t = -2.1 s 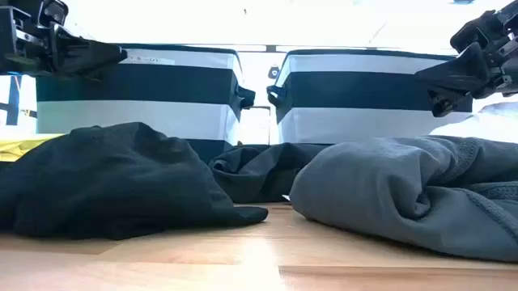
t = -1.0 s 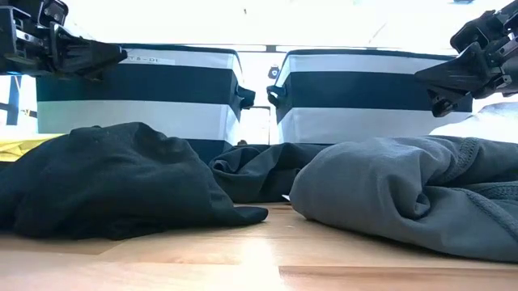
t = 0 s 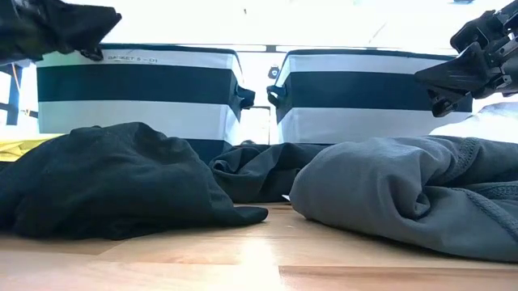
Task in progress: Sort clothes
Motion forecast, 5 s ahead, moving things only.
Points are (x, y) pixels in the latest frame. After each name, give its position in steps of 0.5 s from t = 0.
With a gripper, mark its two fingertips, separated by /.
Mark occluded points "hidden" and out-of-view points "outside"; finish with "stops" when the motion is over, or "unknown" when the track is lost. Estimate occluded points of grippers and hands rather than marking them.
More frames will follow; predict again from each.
large black garment: (115, 184) (115, 184) (115, 184) (115, 184) (121, 186) (155, 195) (194, 198) stops
small black garment: (44, 182) (44, 182) (44, 182) (44, 182) (46, 180) (85, 139) (212, 0) hidden hidden hidden hidden
left gripper: (121, 15)/(121, 19) outside outside (66, 152)/(84, 145) (59, 198)/(76, 193) (69, 179)/(74, 178) outside (164, 66)/(168, 66) outside outside outside
right gripper: (414, 74)/(415, 78) (414, 74)/(415, 78) (414, 74)/(415, 78) (414, 74)/(415, 78) (414, 74)/(415, 78) (414, 74)/(415, 78) (414, 74)/(415, 79) (414, 75)/(415, 79) (413, 68)/(414, 72) (412, 60)/(413, 64) (411, 51)/(412, 55)

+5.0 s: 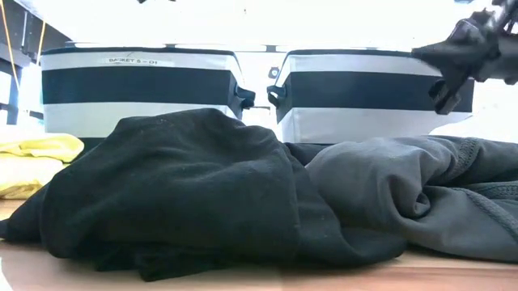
large black garment: (194, 198) (194, 198) (194, 198) (183, 188) (152, 62) (199, 3) (185, 18) hidden hidden hidden hidden
left gripper: outside outside (214, 139)/(202, 123) (194, 193)/(194, 187) (155, 81)/(159, 81) outside outside (151, 81)/(148, 81) (156, 73)/(146, 74) (167, 40)/(152, 47) (165, 16)/(157, 32)
right gripper: (411, 51)/(412, 55) (420, 0)/(422, 2) (421, 2)/(422, 5) (421, 1)/(422, 5) (420, 1)/(421, 3) (413, 0)/(415, 1) outside outside (331, 2)/(333, 6) outside (509, 123)/(496, 118)

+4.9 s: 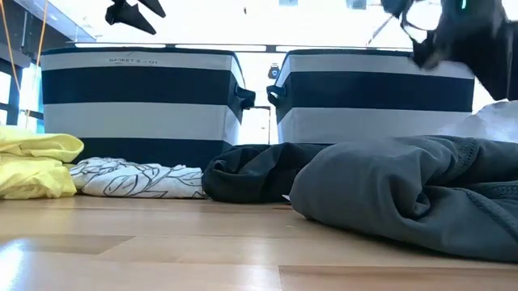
white garment: (490, 145) (492, 160) (460, 103) (343, 32) (360, 36) hidden hidden hidden hidden hidden hidden
left gripper: (165, 17)/(156, 33) (167, 12)/(159, 30) (168, 11)/(159, 29) (172, 6)/(164, 24) (172, 14)/(171, 16) (172, 14)/(171, 16) (172, 14)/(171, 16) (172, 14)/(171, 16) (172, 14)/(171, 16) (175, 0)/(168, 20) (170, 1)/(165, 21)
right gripper: (513, 107)/(499, 102) (494, 186)/(486, 184) (470, 78)/(466, 78) outside outside (371, 101)/(367, 101) (364, 117)/(376, 120) (353, 38)/(368, 46) outside (352, 63)/(360, 59) (362, 154)/(368, 153)

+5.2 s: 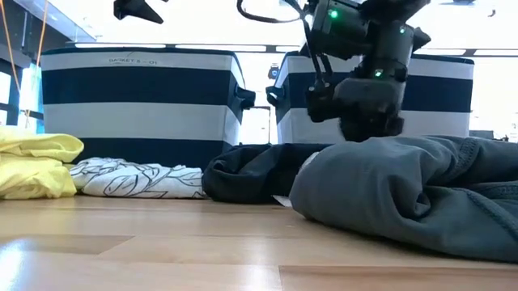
small off-white garment: (348, 179) (322, 3) (355, 44) hidden hidden hidden hidden hidden hidden hidden hidden
white leaf-patterned garment: (139, 179) (139, 179) (139, 179) (139, 179) (139, 179) (139, 179) (139, 179) (140, 177) (143, 167) (159, 136) (225, 44)
gray garment: (425, 196) (437, 198) stops
left gripper: (168, 1)/(163, 22) (168, 1)/(164, 22) (168, 0)/(165, 21) (169, 4)/(163, 24) (171, 6)/(161, 26) (166, 6)/(151, 22) (141, 20)/(125, 25) (103, 85)/(118, 86) (124, 113)/(132, 113) (140, 136)/(143, 134) outside
right gripper: (366, 190)/(371, 190) outside (356, 30)/(359, 32) (366, 74)/(374, 76) (368, 90)/(378, 94) (355, 17)/(359, 36) (366, 5)/(368, 36) (353, 22)/(358, 47) (345, 10)/(345, 28) (338, 0)/(334, 13) outside

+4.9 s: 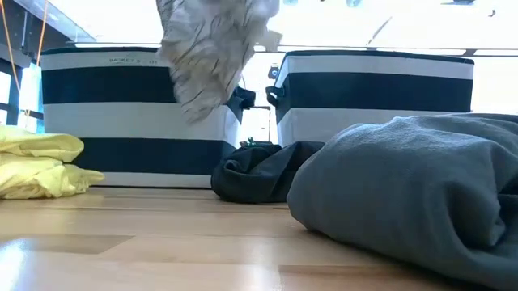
white leaf-patterned garment: (215, 42) (268, 54) (321, 66) hidden hidden hidden hidden hidden hidden hidden hidden
yellow garment: (34, 165) (34, 165) (34, 165) (34, 165) (34, 165) (34, 165) (34, 165) (34, 165) (35, 168) (36, 170) (57, 152)
left gripper: outside outside outside outside outside outside (107, 23)/(97, 15) (66, 62)/(74, 59) (41, 126)/(54, 126) (44, 175)/(49, 174) (49, 164)/(53, 163)
right gripper: outside outside outside (360, 100)/(364, 100) (362, 124)/(371, 125) (341, 93)/(358, 96) (317, 31)/(323, 38) outside outside outside (312, 0)/(312, 9)

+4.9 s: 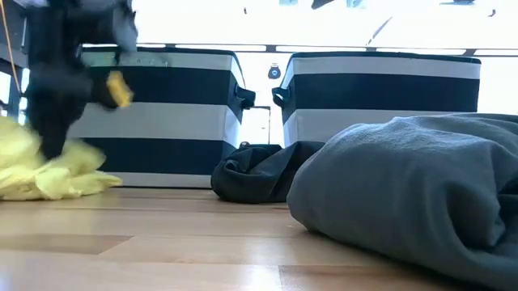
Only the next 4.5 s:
yellow garment: (39, 166) (129, 99) (167, 91) (204, 75) (302, 38) (369, 19) (351, 40) hidden hidden hidden
right gripper: (312, 0)/(312, 9) outside outside outside outside outside outside (364, 129)/(369, 129) (356, 117)/(372, 120) (331, 51)/(344, 59)

